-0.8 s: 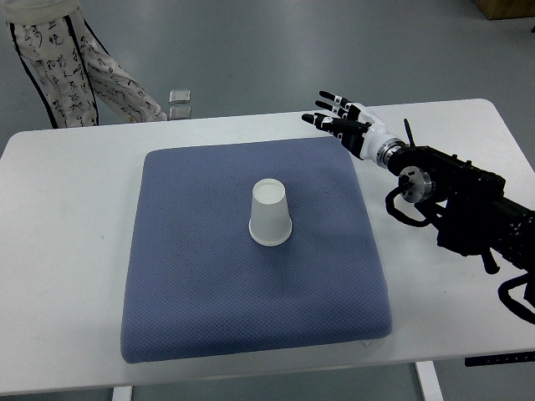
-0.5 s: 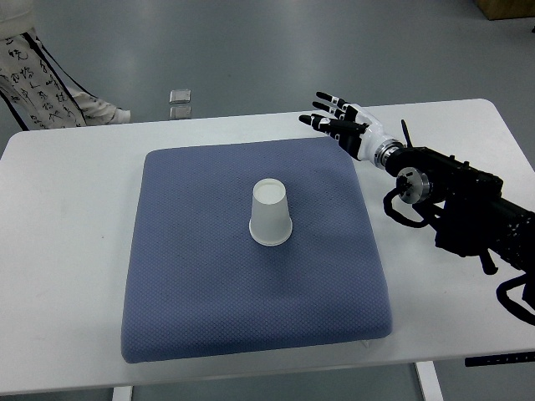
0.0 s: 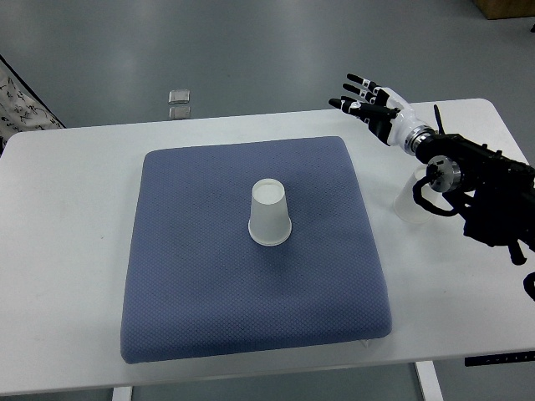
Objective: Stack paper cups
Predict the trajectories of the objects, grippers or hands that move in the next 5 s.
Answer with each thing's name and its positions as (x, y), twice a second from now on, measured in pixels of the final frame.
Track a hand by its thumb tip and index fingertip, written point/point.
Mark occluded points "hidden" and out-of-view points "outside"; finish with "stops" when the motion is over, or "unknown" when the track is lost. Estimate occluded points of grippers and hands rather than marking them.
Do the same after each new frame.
white paper cup: (419, 195) (419, 195) (419, 195) (411, 189) (390, 173) (370, 158) (316, 152) (280, 170) (271, 179) (272, 209) (272, 209)
five-fingered robot hand: (329, 102)/(348, 76) (378, 134)/(369, 87) (408, 178)/(386, 133) (420, 198)/(390, 158) (402, 182)/(372, 148) (385, 166)/(354, 139) (334, 159)/(298, 138) (300, 175)/(260, 160) (290, 183)/(250, 171) (291, 192)/(237, 163) (290, 141)/(276, 107)

